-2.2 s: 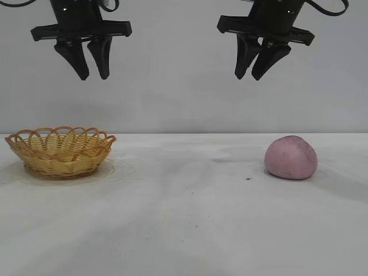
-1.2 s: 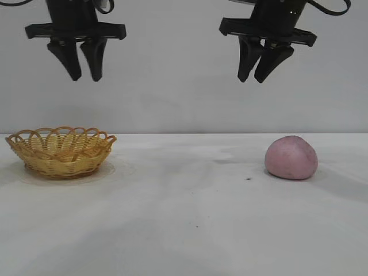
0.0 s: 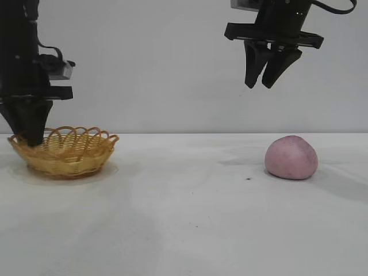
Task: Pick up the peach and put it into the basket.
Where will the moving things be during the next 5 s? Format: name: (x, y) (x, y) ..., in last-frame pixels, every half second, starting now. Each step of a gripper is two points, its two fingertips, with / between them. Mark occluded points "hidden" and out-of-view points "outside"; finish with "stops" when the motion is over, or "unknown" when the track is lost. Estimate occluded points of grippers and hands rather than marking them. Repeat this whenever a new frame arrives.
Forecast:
yellow wicker basket: (64, 152) (99, 148) (128, 149) (136, 154) (135, 159) stops
robot's left gripper: (35, 148)/(38, 148) (56, 149)/(56, 149) (78, 151)/(79, 150) (68, 158)/(89, 147) outside outside outside stops
robot's right gripper: (247, 90)/(259, 90) (247, 90)/(259, 91) (247, 91)/(259, 91) (246, 91)/(258, 92) (246, 91)/(258, 92) (245, 91)/(258, 92) (245, 91)/(258, 92) (243, 93)/(256, 95) (245, 96)/(258, 97) (255, 112)/(268, 113) (281, 143)/(295, 143)

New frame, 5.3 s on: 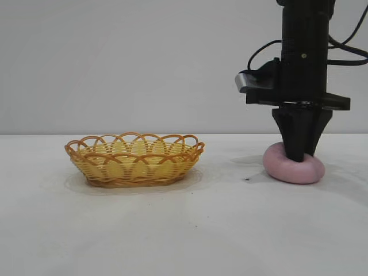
pink peach: (293, 164) (217, 101) (154, 136) (148, 151) stops
robot's right gripper: (282, 149)/(282, 149) (182, 69)/(182, 69) (147, 137)/(148, 137) (156, 76)/(174, 81) (353, 101)/outside outside outside stops

